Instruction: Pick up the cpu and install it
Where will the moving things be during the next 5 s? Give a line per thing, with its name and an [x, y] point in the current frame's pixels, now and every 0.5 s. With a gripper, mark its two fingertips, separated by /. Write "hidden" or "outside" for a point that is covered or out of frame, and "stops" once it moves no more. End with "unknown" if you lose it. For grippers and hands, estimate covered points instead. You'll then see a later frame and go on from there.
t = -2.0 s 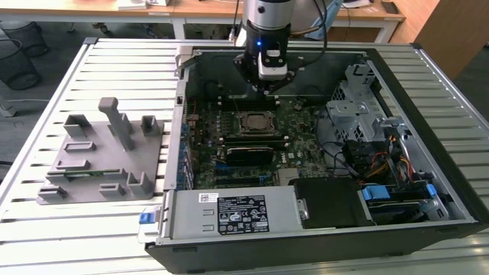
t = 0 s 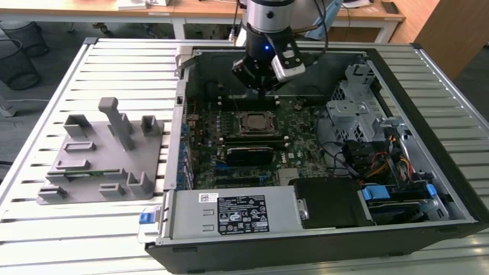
gripper: [261, 104]/[260, 104] [260, 105]/[260, 105] [257, 105]/[257, 105] [249, 105]/[248, 105] [244, 105]/[244, 105] [240, 106]/[239, 106] [239, 106]/[238, 106] [233, 107]/[233, 107] [229, 107]/[229, 107] [228, 105]/[227, 105] [227, 102]/[227, 102]

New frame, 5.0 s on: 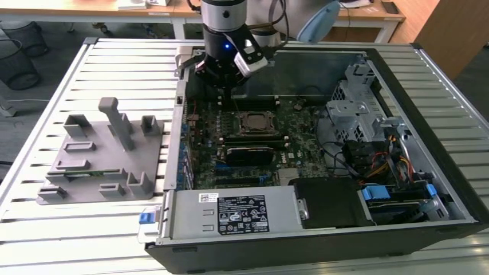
thin metal CPU socket lever: [236, 105] [237, 105] [238, 104] [238, 104] [239, 103] [248, 105] [252, 106] stops
gripper: [227, 102]/[227, 102] [227, 102]/[227, 102] [228, 101]/[228, 101] [230, 101]/[230, 101] [234, 101]/[234, 101] [241, 100]/[241, 100] [244, 99]/[244, 99] [245, 99]/[244, 99] stops

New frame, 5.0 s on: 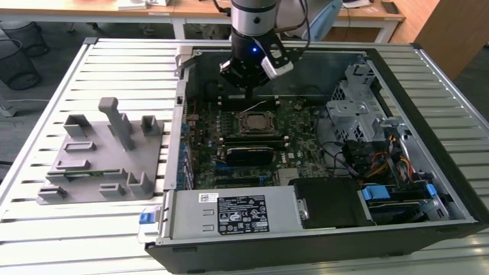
gripper: [248, 100]/[248, 100] [248, 101]/[248, 101] [250, 101]/[250, 101] [253, 102]/[253, 102] [254, 103]/[253, 103] [255, 104]/[254, 104] stops

